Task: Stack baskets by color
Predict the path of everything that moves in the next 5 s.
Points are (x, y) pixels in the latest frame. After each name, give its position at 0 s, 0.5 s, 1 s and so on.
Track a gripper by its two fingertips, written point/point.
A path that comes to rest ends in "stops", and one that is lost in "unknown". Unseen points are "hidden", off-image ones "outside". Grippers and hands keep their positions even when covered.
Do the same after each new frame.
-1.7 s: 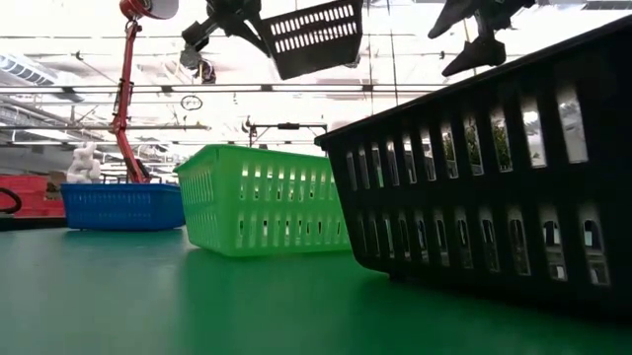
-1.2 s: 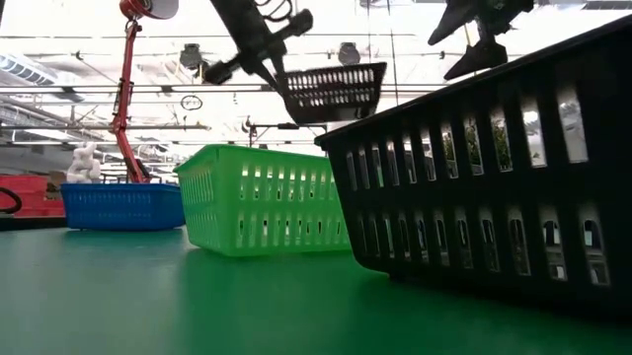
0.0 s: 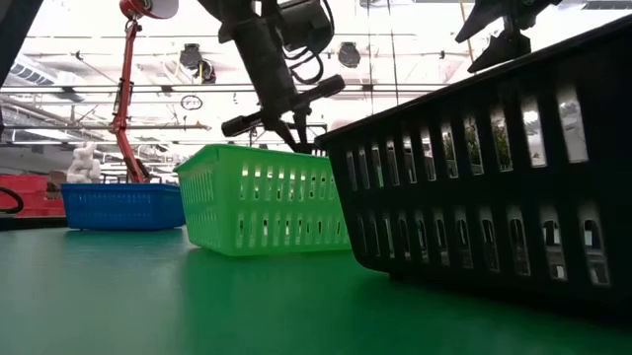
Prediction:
robot's left gripper: (307, 162)/(307, 161) (303, 179)/(306, 178) (297, 182)/(313, 174) (294, 135)/(313, 122) (280, 110)/(296, 97) (251, 110)/(266, 100) stops
robot's right gripper: (456, 50)/(467, 78) (456, 50)/(466, 78) (455, 51)/(467, 79) (458, 58)/(480, 90) (420, 75)/(447, 112) (410, 117)/(438, 152) (412, 170)/(446, 196) (420, 203)/(442, 217) (421, 194)/(424, 196) (429, 199)/(436, 204) (430, 208)/(439, 213)

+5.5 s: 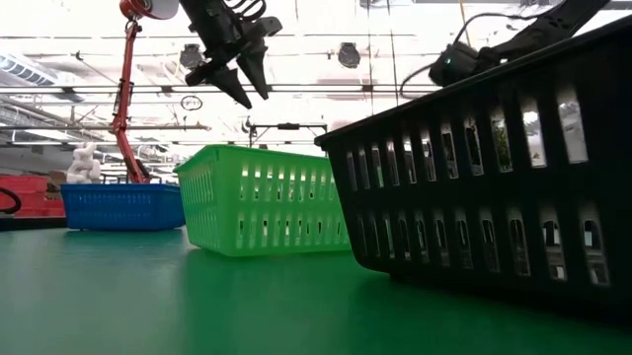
blue plastic basket: hidden (391, 137) (393, 130) (395, 132) (395, 135) (386, 146) (347, 109) (289, 87) (217, 75) (156, 78) (143, 140)
robot's left gripper: (252, 108)/(267, 99) (277, 79)/(291, 65) (302, 55)/(315, 31) (329, 106)/(354, 72) (347, 130)/(362, 111) (348, 126)/(349, 125) (328, 118)/(328, 117) (246, 91)/(247, 91) (171, 66)/(172, 66) (121, 77)/(122, 76) (113, 136)/(115, 135)
robot's right gripper: (420, 188)/(421, 189) (419, 149)/(420, 149) (424, 144)/(424, 144) (428, 148)/(428, 148) (427, 147)/(427, 147) (411, 126)/(419, 137) (396, 67)/(409, 113) (396, 58)/(405, 105) stops

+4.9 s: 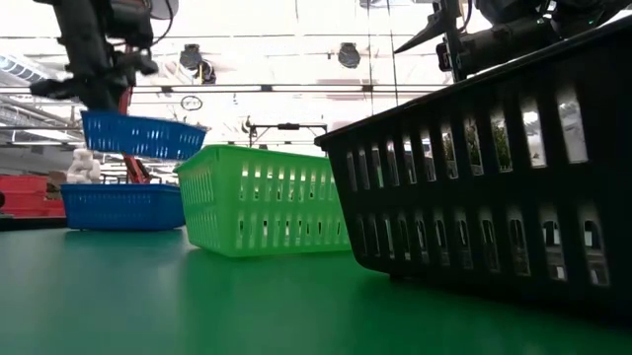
blue plastic basket: (144, 136) (136, 163) (126, 180) (125, 202) stops
black plastic basket: (509, 177) (509, 177) (509, 177) (509, 177) (509, 177) (509, 177) (516, 166) (522, 156) (529, 149) (544, 181) (513, 41)
robot's left gripper: (115, 128)/(116, 128) (105, 153)/(107, 153) (98, 166)/(99, 166) (96, 172)/(112, 169) (120, 145)/(136, 137) (132, 110)/(146, 100) (121, 100)/(136, 89) (132, 115)/(147, 104) (148, 115)/(163, 103) (155, 112)/(170, 99) (141, 105)/(155, 90)
robot's right gripper: (396, 59)/(406, 106) (396, 59)/(406, 106) (395, 63)/(406, 108) (395, 62)/(406, 108) (414, 12)/(423, 73) outside/(525, 43) (606, 44)/outside (546, 142)/(589, 214) (587, 211)/(610, 241) (593, 228)/(600, 237) (567, 130)/(567, 130)

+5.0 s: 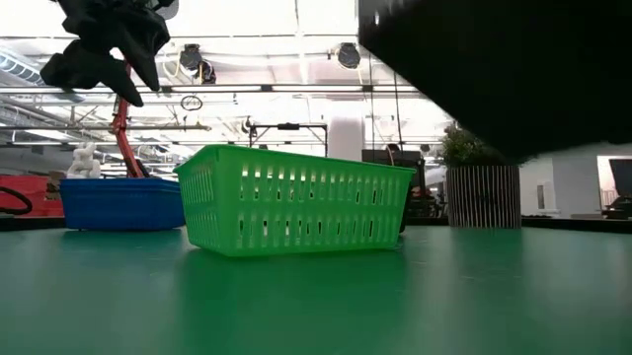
black plastic basket: (523, 44) (416, 9) (373, 2) (350, 6) (330, 34) (350, 88) (358, 122) (354, 139) (354, 165) (353, 205) (353, 205)
robot's left gripper: (141, 105)/(155, 91) (147, 106)/(161, 92) (157, 106)/(170, 94) (161, 108)/(174, 95) (161, 106)/(175, 93) (166, 107)/(179, 94) (171, 104)/(183, 91) (174, 105)/(186, 91) (173, 105)/(185, 91) (173, 105)/(185, 92) (171, 102)/(182, 88)
robot's right gripper: (575, 141)/(576, 141) (440, 66)/(440, 66) (416, 44)/(416, 44) (378, 47)/(378, 47) (356, 68)/(356, 68) (382, 135)/(382, 135) (396, 161)/(396, 161) (383, 173)/(383, 173) (387, 182)/(390, 184) (383, 180)/(396, 189) (386, 160)/(409, 178)

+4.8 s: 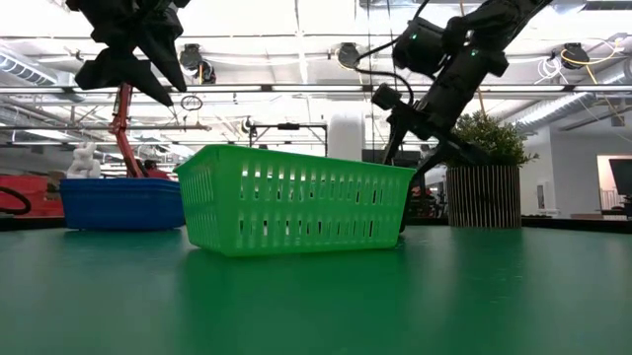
green plastic basket: (292, 200) (292, 200) (292, 200) (292, 200) (284, 172) (274, 137) (264, 102) (247, 111) (231, 121) (225, 144) (226, 162)
robot's left gripper: (173, 105)/(185, 92) (162, 89)/(177, 71) (149, 101)/(184, 82) (164, 149)/(209, 131) (178, 186)/(209, 174) (233, 171)/(235, 170) (231, 86)/(232, 86) (233, 59)/(233, 59) (237, 88)/(237, 88) (239, 124)/(239, 124) (243, 136)/(243, 136)
robot's right gripper: (380, 174)/(400, 189) (391, 133)/(413, 154) (436, 119)/(456, 142) (464, 105)/(477, 130) (476, 89)/(486, 115) (458, 82)/(468, 109) (410, 78)/(423, 104) (373, 63)/(385, 91) (374, 63)/(385, 91) (381, 68)/(393, 97) (381, 70)/(392, 98)

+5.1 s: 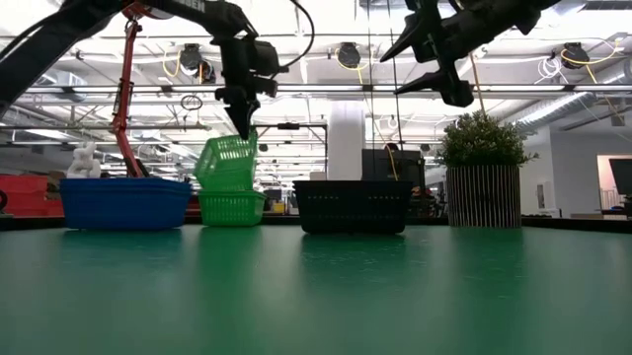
green plastic basket: (226, 166) (229, 174) (231, 182) (232, 190) (232, 196) (231, 202) stops
robot's left gripper: (246, 138)/(246, 138) (248, 141)/(248, 141) (249, 157)/(249, 157) (261, 156)/(259, 155) (257, 174)/(257, 174) (265, 146)/(265, 146) (274, 55)/(274, 55) outside outside outside (224, 41)/(224, 41)
robot's right gripper: (381, 68)/(393, 97) (382, 66)/(393, 96) (384, 66)/(395, 96) (384, 66)/(395, 96) (384, 67)/(395, 97) (388, 72)/(398, 101) (378, 49)/(378, 53) (401, 2)/(401, 3) outside outside (475, 17)/(475, 17)

